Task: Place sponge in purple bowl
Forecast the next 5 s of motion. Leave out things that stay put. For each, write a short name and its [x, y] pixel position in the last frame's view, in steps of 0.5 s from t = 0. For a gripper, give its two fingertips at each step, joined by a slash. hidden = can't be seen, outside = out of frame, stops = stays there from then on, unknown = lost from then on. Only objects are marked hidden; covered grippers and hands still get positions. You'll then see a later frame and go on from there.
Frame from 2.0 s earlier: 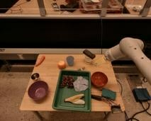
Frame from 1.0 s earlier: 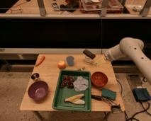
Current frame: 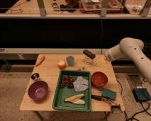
robot's right gripper: [105, 56]/[95, 65] [105, 56]/[96, 65] [110, 62]/[103, 74] [113, 70]/[107, 83] [111, 72]/[105, 85] [111, 79]/[106, 94] [111, 79]/[106, 93] [114, 80]/[110, 93] [116, 79]/[111, 92] [115, 81]/[111, 94] [114, 81]/[110, 95]

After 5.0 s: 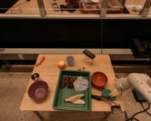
green sponge: [109, 94] [109, 93] [109, 92] [109, 91] [110, 91] [111, 90] [114, 88] [118, 83] [114, 79] [102, 75] [85, 74]
robot's right gripper: [114, 81]/[110, 95] [114, 82]/[110, 94] [113, 86]/[111, 90] [113, 88]/[112, 89] [113, 88]/[112, 89] [114, 87]/[114, 88] [119, 84]/[119, 85] [123, 80]/[123, 81] [120, 76]/[120, 77] [107, 73]/[106, 73] [89, 70]/[89, 71]

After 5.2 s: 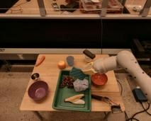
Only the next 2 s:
green sponge: [78, 73] [59, 78] [46, 81] [42, 84] [39, 87]
robot's right gripper: [82, 71]/[82, 72] [63, 74]/[63, 75] [47, 80]/[47, 81] [44, 82]/[43, 87] [44, 76]/[40, 90]

